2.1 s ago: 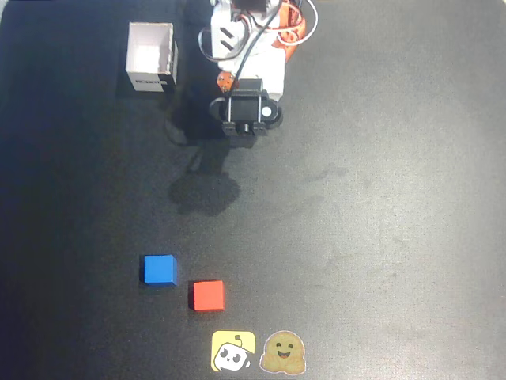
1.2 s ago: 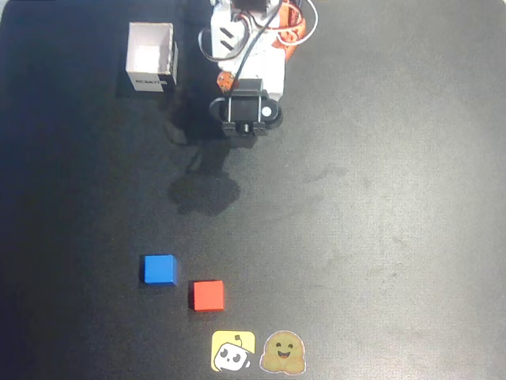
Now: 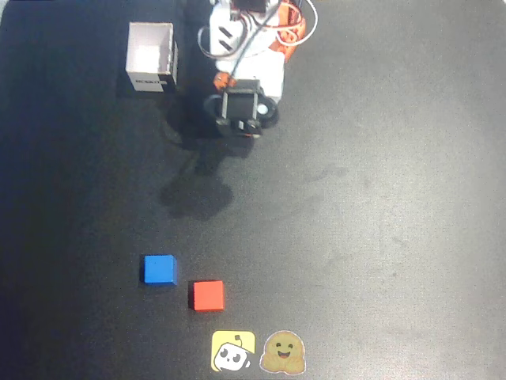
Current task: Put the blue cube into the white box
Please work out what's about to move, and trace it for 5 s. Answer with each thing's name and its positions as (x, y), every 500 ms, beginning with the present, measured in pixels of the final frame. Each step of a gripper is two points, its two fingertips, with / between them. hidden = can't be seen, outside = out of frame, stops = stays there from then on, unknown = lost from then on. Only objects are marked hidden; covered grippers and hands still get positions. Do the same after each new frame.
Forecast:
gripper: (245, 143)/(245, 143) (189, 165)/(189, 165) (146, 230)/(146, 230) (153, 264)/(154, 262) (151, 273)/(154, 264) (150, 283)/(156, 261) (163, 302)/(167, 278) (168, 296)/(170, 272) (165, 293)/(168, 264) (167, 289)/(171, 254) (163, 285)/(166, 264)

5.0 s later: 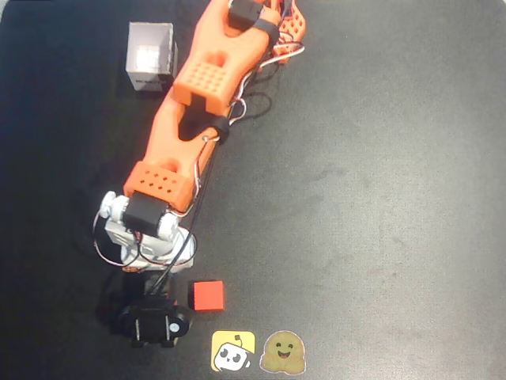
blue cube: hidden hidden (131, 88) (134, 51) (137, 47) (139, 42) (145, 47) (149, 60) hidden (146, 65) (146, 65)
gripper: (163, 285)/(166, 264) (130, 249)/(135, 228) (127, 154)/(132, 134) (130, 78)/(139, 61) (129, 63)/(142, 49) (138, 51)/(153, 39) (146, 61)/(162, 50) (145, 62)/(167, 47) (133, 88)/(133, 88) (214, 153)/(214, 153) (268, 141)/(268, 141)

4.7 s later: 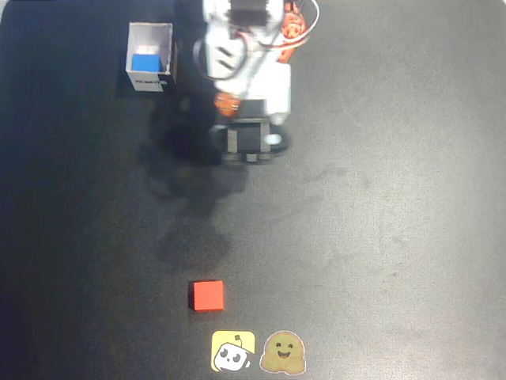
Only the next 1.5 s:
gripper: (257, 159)/(257, 159) (262, 128)/(262, 128) (251, 119)/(251, 119) (249, 127)/(249, 127)

